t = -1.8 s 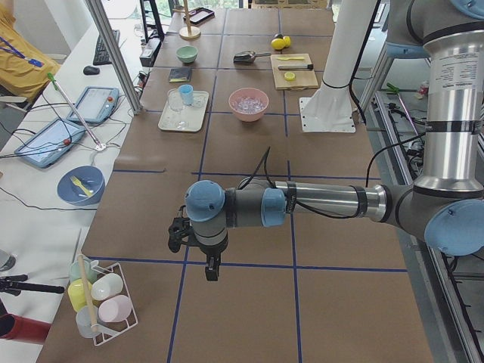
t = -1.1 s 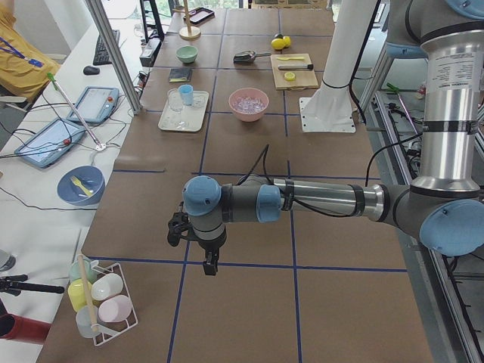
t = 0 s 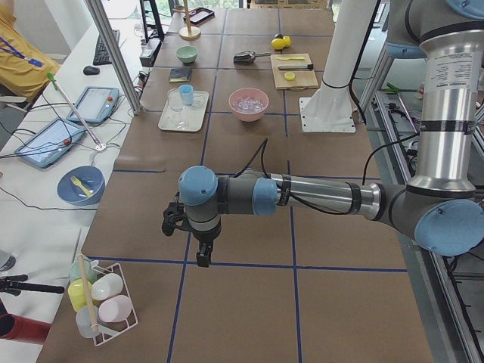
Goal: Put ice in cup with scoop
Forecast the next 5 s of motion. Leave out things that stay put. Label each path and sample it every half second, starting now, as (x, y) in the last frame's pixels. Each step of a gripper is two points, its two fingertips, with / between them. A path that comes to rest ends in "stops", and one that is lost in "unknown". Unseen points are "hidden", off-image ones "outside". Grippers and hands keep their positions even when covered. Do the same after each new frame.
left gripper: (203, 266)/(204, 262) (194, 257)/(196, 253) (191, 239)/(194, 235) (202, 202)/(206, 199) (212, 165)/(218, 163) (224, 133)/(230, 132) (236, 122)/(243, 121) (240, 118)/(247, 118) (243, 117)/(248, 117) stops
right gripper: outside outside outside outside outside (236, 26)/(236, 23) (240, 28)/(240, 26) (246, 35)/(246, 32) (252, 42)/(253, 40) (258, 50)/(259, 47) (263, 55)/(263, 52)

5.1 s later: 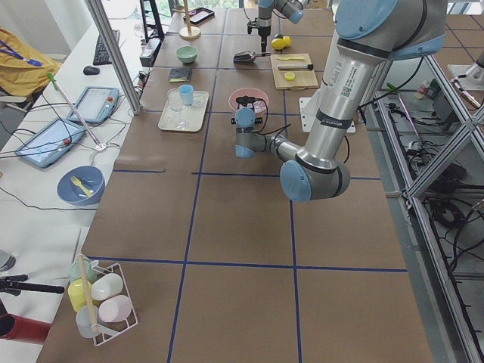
metal scoop: (249, 57) (249, 57) (249, 57) (250, 58) (250, 60) (250, 62) (248, 64) (251, 68) (257, 74) (258, 78) (259, 82)
right gripper: (263, 56)/(264, 53) (265, 58)/(265, 54) (265, 60)/(265, 55) (267, 60)/(267, 56) (268, 60)/(268, 57) (267, 59)/(267, 56) (265, 57)/(263, 55) (267, 57)/(264, 55) (271, 60)/(267, 59) (269, 65)/(266, 64) (267, 69)/(264, 68)

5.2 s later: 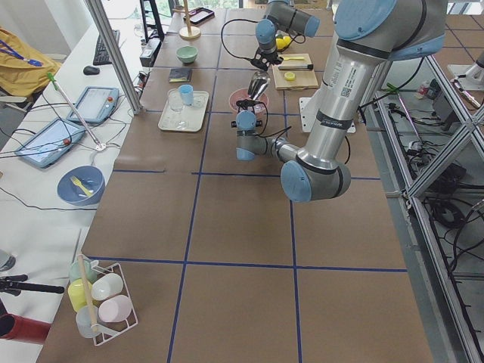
metal scoop: (259, 83) (259, 86) (258, 89) (258, 91) (258, 95) (257, 95) (257, 94) (256, 94) (256, 92) (255, 90) (252, 87)
clear ice cubes: (250, 104) (251, 104) (252, 104) (253, 104) (255, 102) (255, 101) (255, 100) (254, 98) (253, 96) (253, 94) (249, 90)
right gripper: (266, 71)/(263, 70) (265, 74)/(262, 74) (265, 77)/(262, 77) (264, 81)/(261, 80) (263, 85)/(260, 84) (264, 87)/(261, 86) (264, 87)/(261, 86) (265, 85)/(262, 84) (266, 84)/(264, 83) (267, 83)/(265, 81) (267, 79)/(264, 77)

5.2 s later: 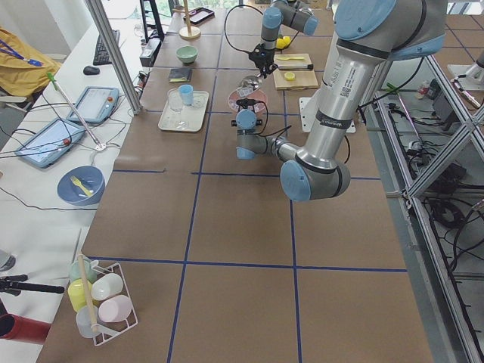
metal scoop: (250, 85) (234, 73) (221, 69) (211, 69) (201, 69) (198, 68) (198, 68) (197, 67) (196, 66) (196, 65) (194, 62)
clear ice cubes: (247, 88) (230, 76) (217, 72) (208, 72) (198, 73) (196, 73) (195, 73) (194, 76) (191, 81) (188, 87) (186, 90)
right gripper: (266, 77)/(264, 75) (252, 68)/(250, 65) (241, 63)/(239, 60) (231, 61)/(229, 59) (221, 59)/(219, 57) (218, 57)/(216, 55) (216, 55)/(215, 53) (215, 53)/(213, 50) (214, 51)/(212, 48) (212, 49)/(211, 46) (211, 46)/(210, 44)

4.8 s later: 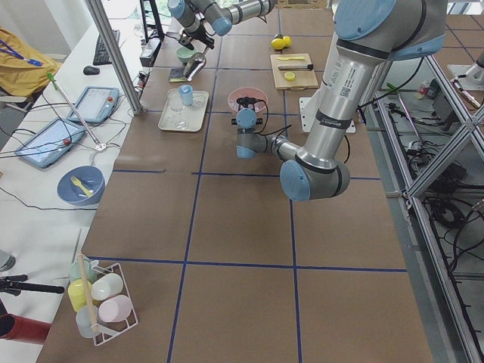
metal scoop: (195, 65) (193, 58) (190, 51) (188, 44) (201, 38) (216, 32) (228, 31) (236, 40) (244, 48) (245, 52) (244, 56)
right gripper: (212, 48)/(210, 45) (211, 44)/(210, 41) (210, 40)/(209, 37) (210, 36)/(209, 33) (223, 32)/(222, 29) (237, 29)/(236, 25) (248, 30)/(248, 26) (255, 39)/(255, 35) (262, 48)/(261, 44) (263, 53)/(262, 49) (262, 59)/(261, 54)

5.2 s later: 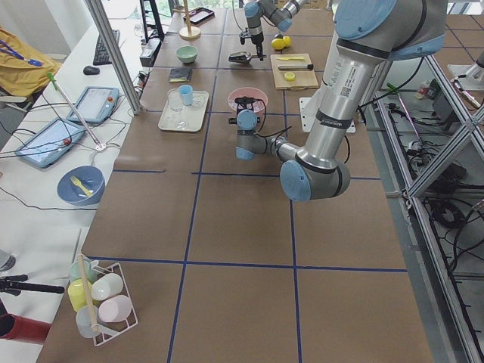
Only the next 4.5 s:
left gripper: (245, 114)/(249, 114) (245, 114)/(249, 114) (245, 115)/(249, 115) (231, 123)/(235, 122) (212, 133)/(216, 132) (194, 143)/(198, 141) (174, 163)/(177, 161) (162, 192)/(166, 189) (177, 226)/(180, 222) (192, 259)/(194, 255)
right gripper: (262, 61)/(261, 56) (249, 56)/(249, 51) (240, 29)/(240, 26) outside outside outside outside outside outside outside

